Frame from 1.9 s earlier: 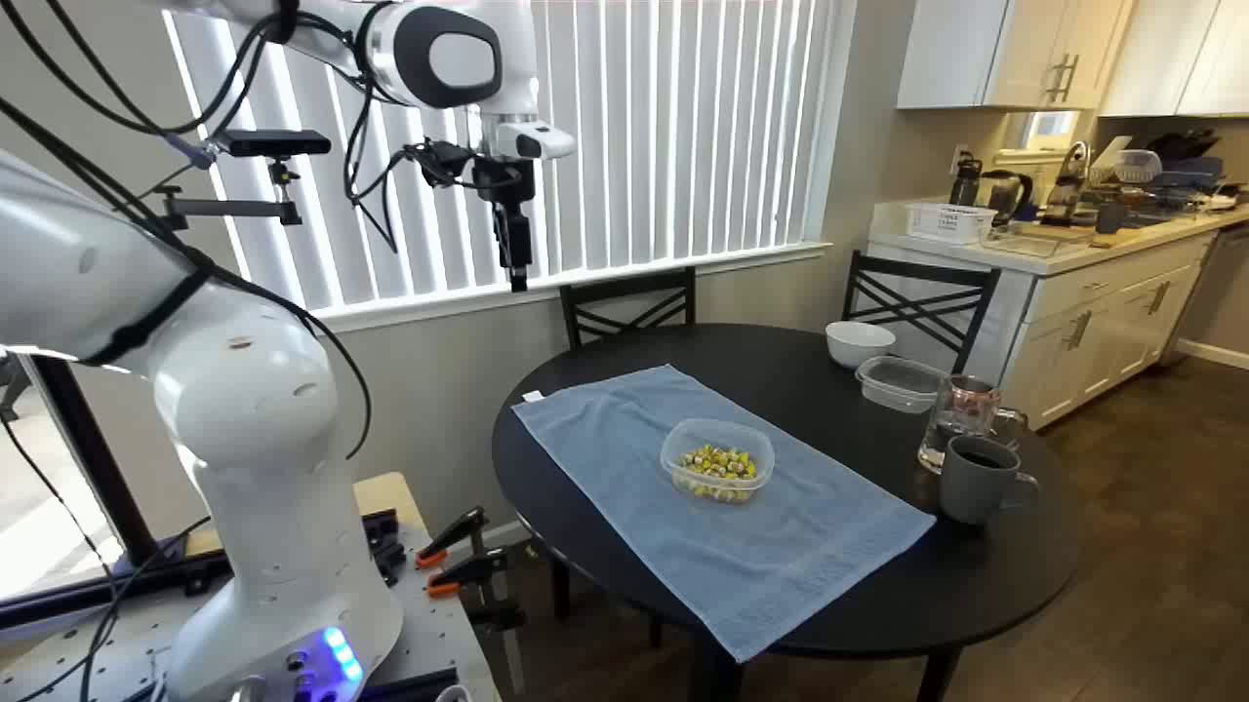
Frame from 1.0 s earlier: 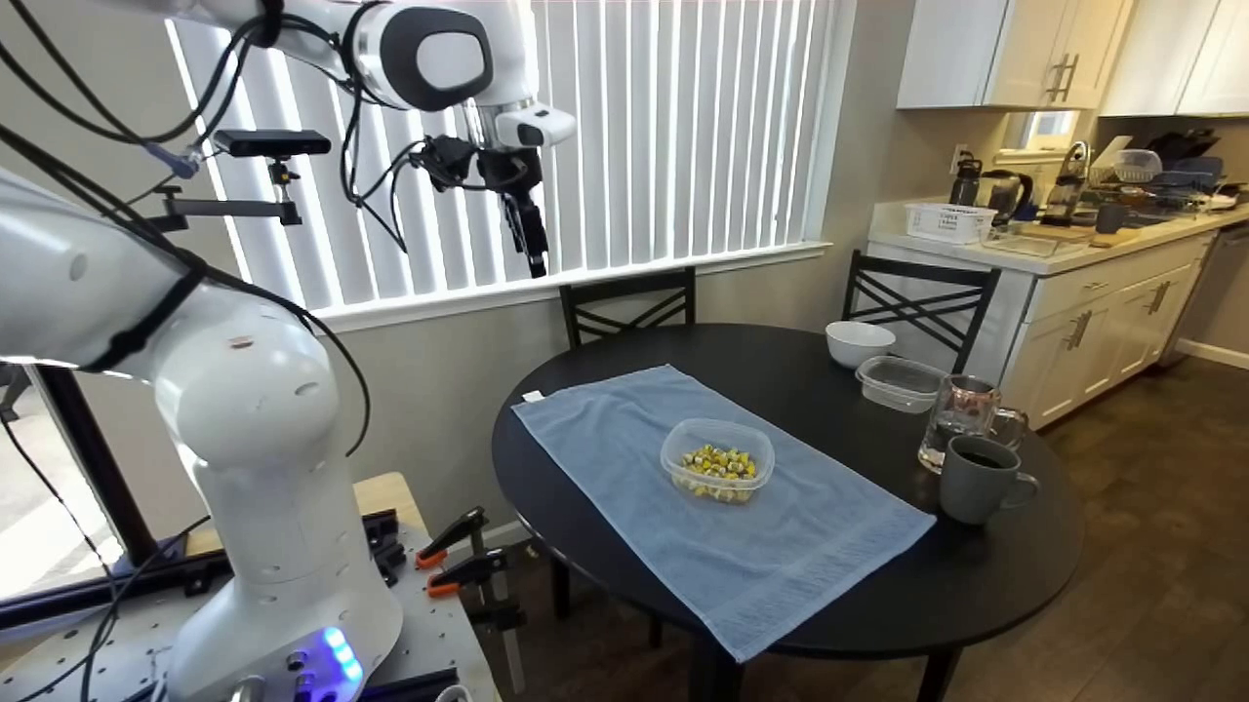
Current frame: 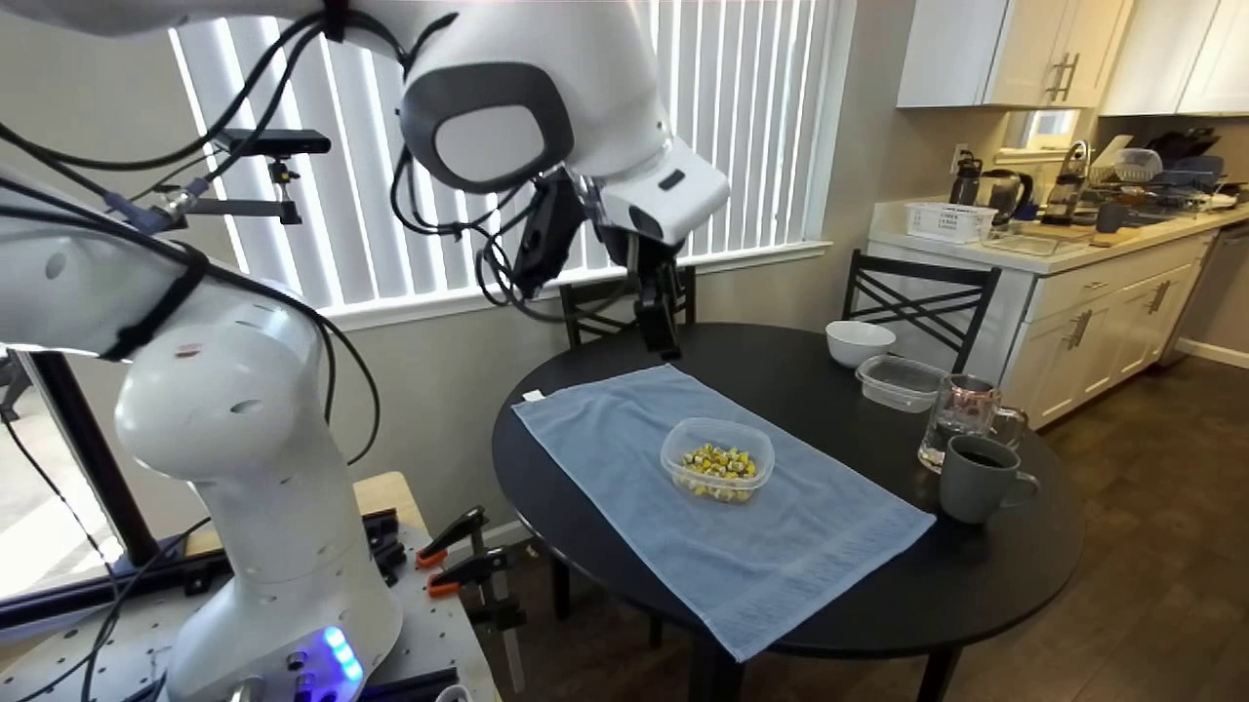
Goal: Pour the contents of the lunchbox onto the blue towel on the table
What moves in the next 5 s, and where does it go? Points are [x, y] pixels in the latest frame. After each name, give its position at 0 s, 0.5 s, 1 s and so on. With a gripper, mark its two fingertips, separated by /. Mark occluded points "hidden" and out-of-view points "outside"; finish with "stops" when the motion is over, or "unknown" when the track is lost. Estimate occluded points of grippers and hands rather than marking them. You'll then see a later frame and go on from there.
gripper: [670, 353]/[670, 296] [722, 462]/[735, 385] [723, 461]/[734, 384] [732, 390]/[738, 317] [777, 469]/[780, 397] [805, 538]/[805, 467] [833, 538]/[828, 466] [876, 526]/[855, 458] [884, 504]/[857, 444] [859, 479]/[840, 420] [815, 468]/[797, 411]

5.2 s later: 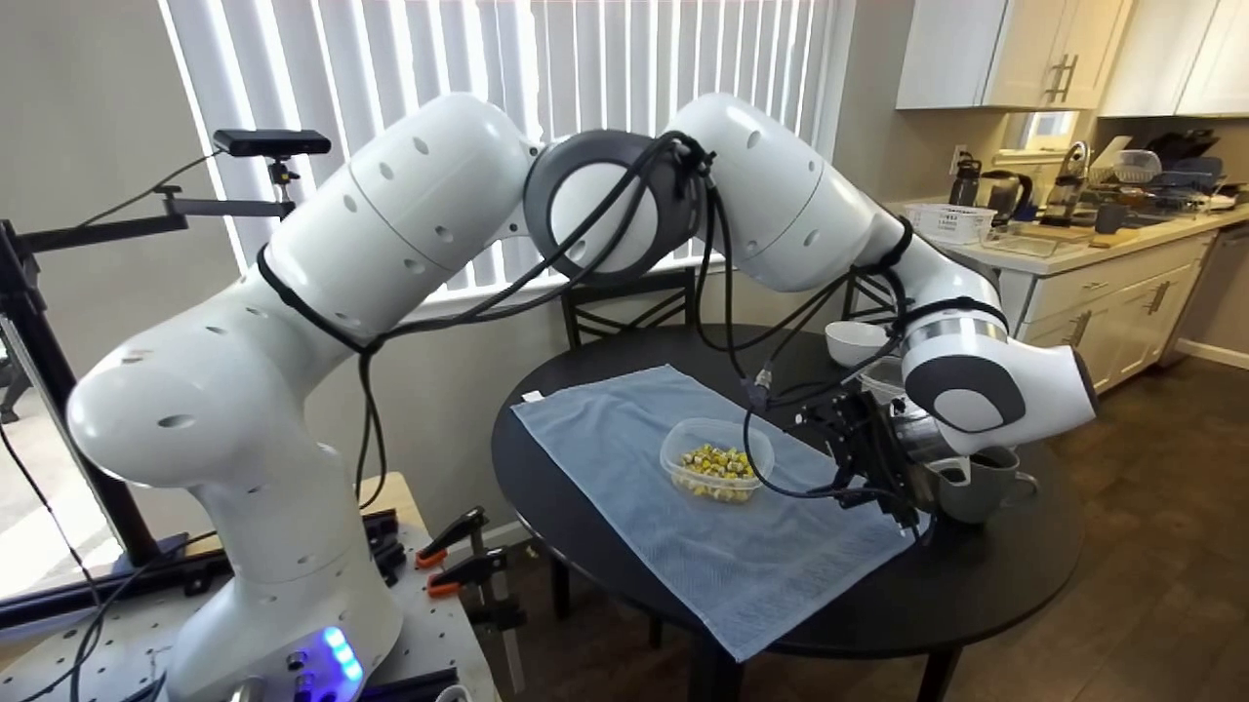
clear plastic lunchbox: [716, 460] [716, 460] [716, 460] [716, 460] [714, 458] [713, 457] [712, 456] [710, 456] [709, 456] [705, 454] [693, 448]
yellow wrapped candies: [718, 472] [718, 472] [718, 472] [718, 471] [716, 470] [715, 469] [714, 468] [712, 468] [712, 467] [709, 464] [693, 459]
gripper: [809, 491]/[788, 434] [815, 499]/[787, 444] [816, 496]/[787, 442] [780, 479]/[758, 427] [759, 476]/[741, 423] [763, 482]/[745, 428] [766, 487]/[748, 433] [767, 502]/[748, 451] [769, 484]/[749, 436] [754, 455]/[738, 409] [740, 432]/[726, 386]

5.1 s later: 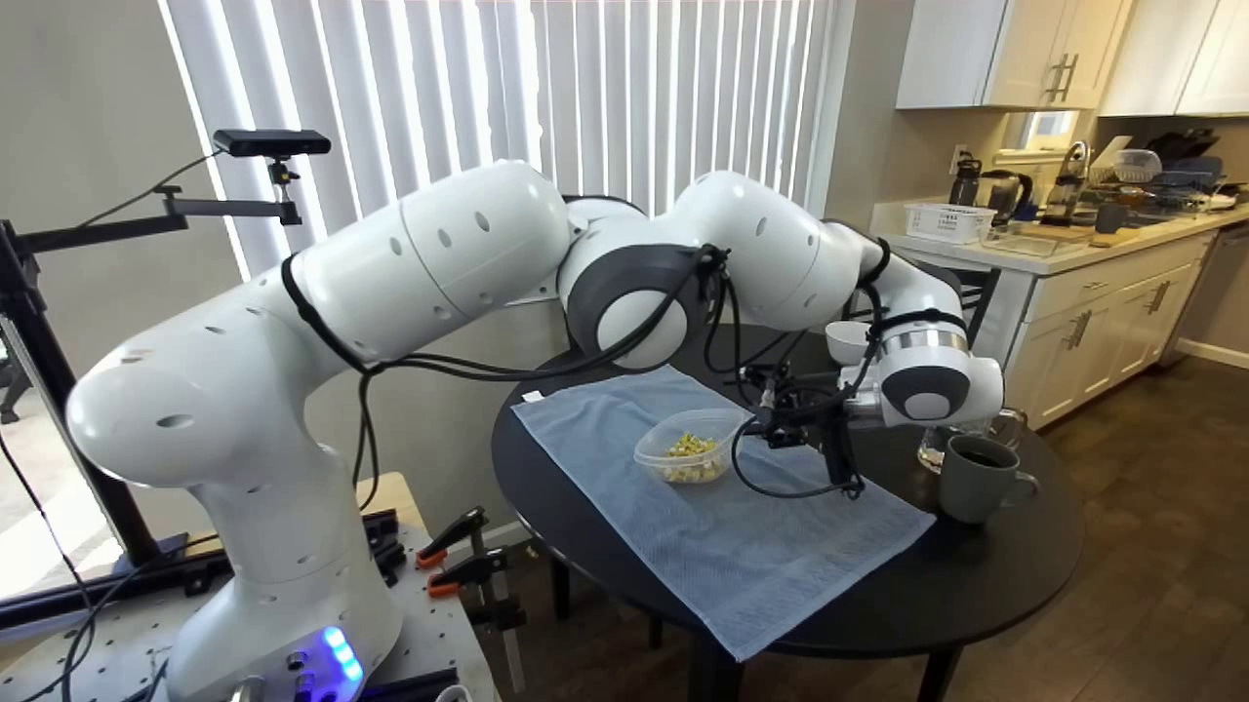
clear plastic lunchbox: [691, 447] [680, 444] [668, 443] [665, 443] [670, 444] [687, 441] [708, 444] [746, 468] [767, 486] stops
yellow wrapped candies: [691, 458] [678, 455] [665, 454] [663, 454] [669, 454] [689, 453] [710, 459] [739, 475] [756, 493] stops
gripper: [738, 431]/[725, 384] [729, 432]/[716, 385] [712, 430]/[704, 403] [710, 428]/[708, 423] [711, 430]/[709, 425] [725, 413]/[722, 408] [737, 408]/[735, 402] [767, 412]/[764, 406] [790, 405]/[786, 399] [784, 414]/[779, 405] [786, 478]/[764, 438]

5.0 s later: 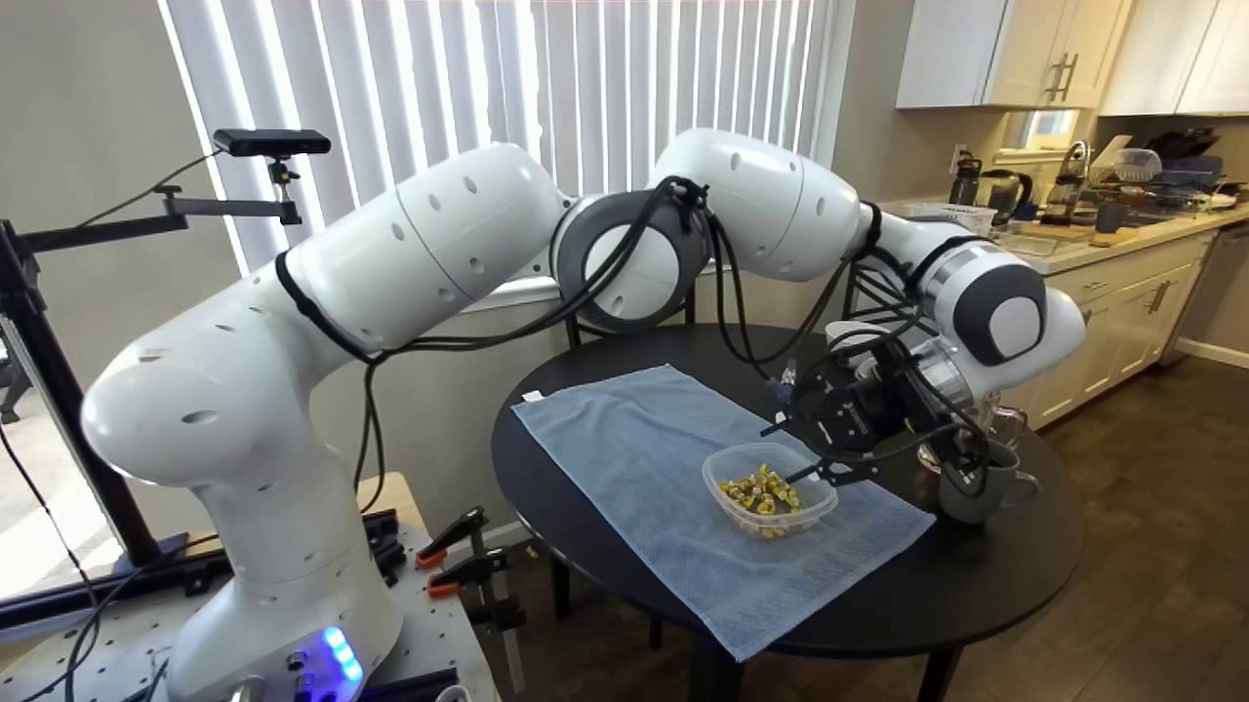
clear plastic lunchbox: [769, 489] [769, 489] [769, 489] [769, 489] [764, 486] [759, 483] [753, 479] [732, 472] [712, 466] [706, 458] [718, 448]
yellow wrapped candies: [759, 499] [759, 499] [759, 499] [759, 499] [756, 496] [754, 492] [749, 489] [729, 483] [709, 477] [704, 470] [716, 461]
gripper: [786, 478]/[764, 438] [787, 547]/[752, 483] [850, 556]/[803, 497] [819, 534]/[788, 475] [817, 524]/[790, 466] [827, 504]/[798, 449] [814, 481]/[786, 430] [776, 465]/[755, 412] [757, 458]/[742, 420] [747, 452]/[743, 441] [747, 452]/[744, 444]

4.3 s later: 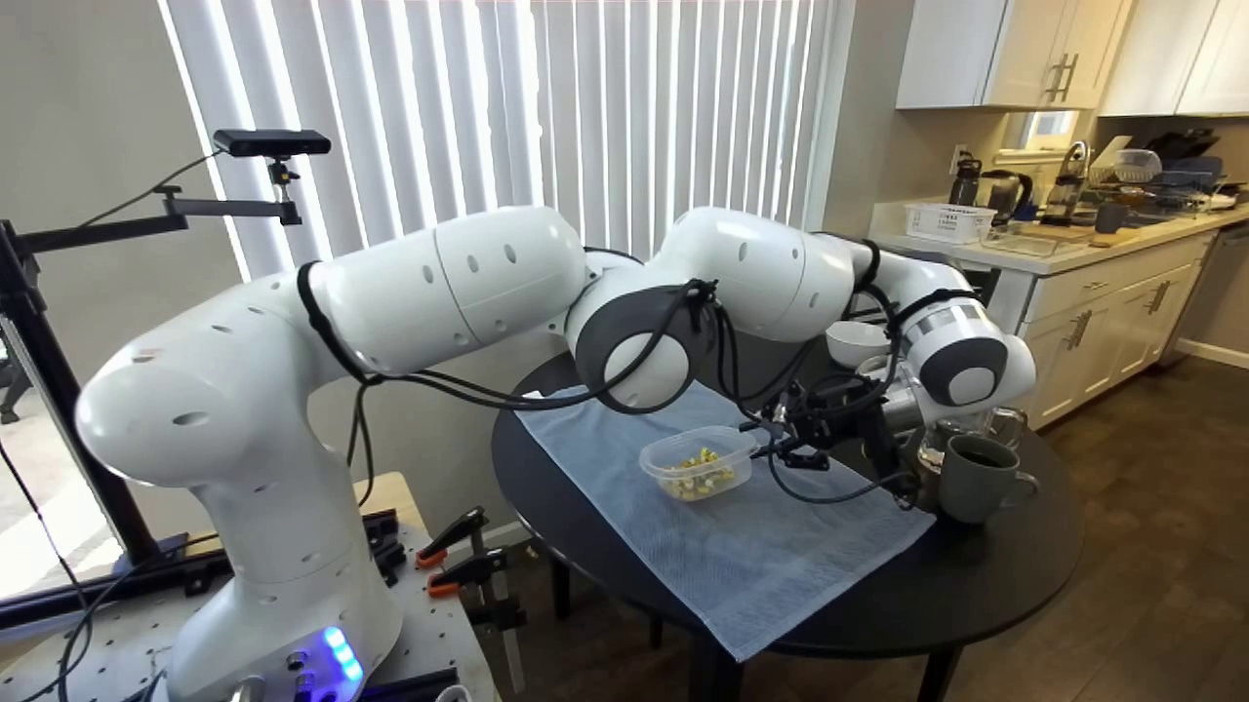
clear plastic lunchbox: [701, 462] [712, 452] [724, 443] [737, 435] [753, 441] [771, 432] [784, 416] [797, 400] [802, 394] [823, 399] [844, 407]
yellow wrapped candies: [699, 474] [711, 465] [722, 456] [735, 448] [753, 458] [770, 454] [777, 441] [784, 429] [768, 436] [747, 452] [747, 452]
gripper: [751, 455]/[741, 431] [746, 452]/[743, 444] [755, 444]/[752, 436] [783, 413]/[778, 405] [790, 407]/[784, 401] [802, 387]/[795, 383] [823, 373]/[815, 370] [820, 351]/[812, 350] [798, 339]/[790, 339] [814, 349]/[806, 350] [838, 341]/[830, 344]

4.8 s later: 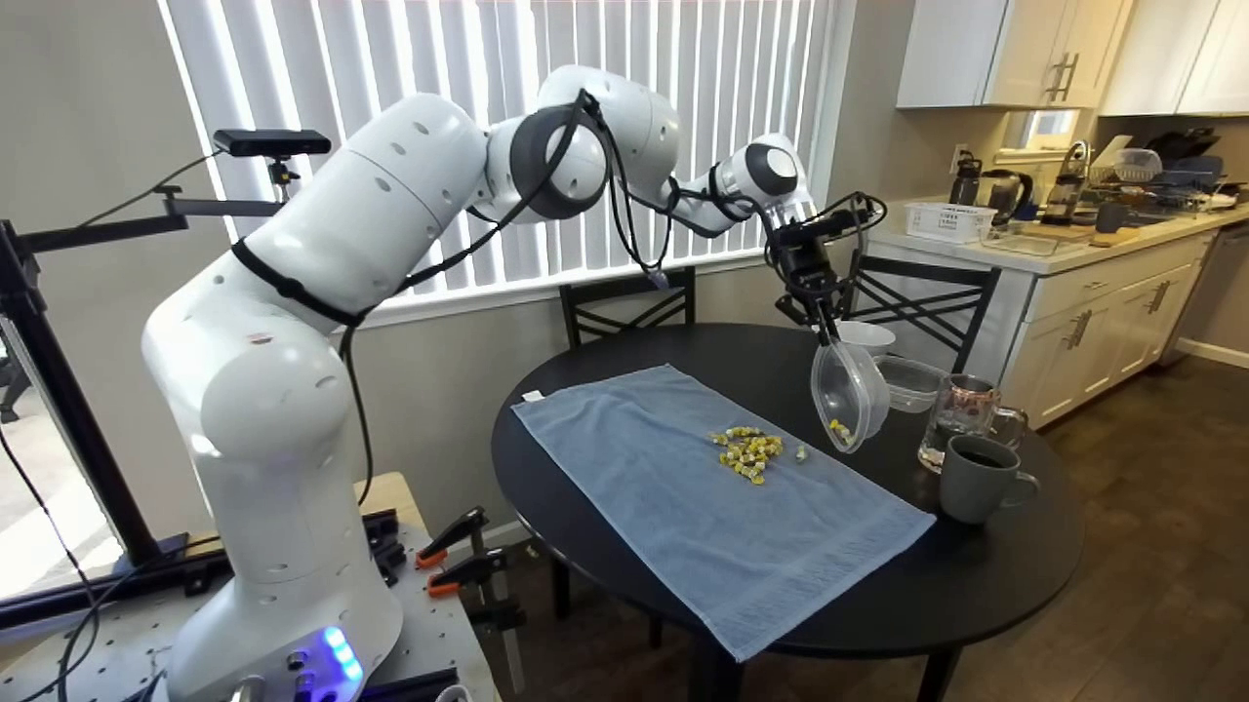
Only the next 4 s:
clear plastic lunchbox: [849, 396] [836, 424] [822, 453] [808, 479] [773, 470] [739, 461] [717, 457] [727, 469] [738, 481]
gripper: [837, 343]/[829, 345] [824, 348]/[817, 350] [812, 379]/[804, 380] [832, 427]/[823, 424] [808, 416]/[801, 410] [771, 399]/[765, 392] [761, 416]/[750, 398] [777, 419]/[749, 378] [775, 414]/[744, 363]

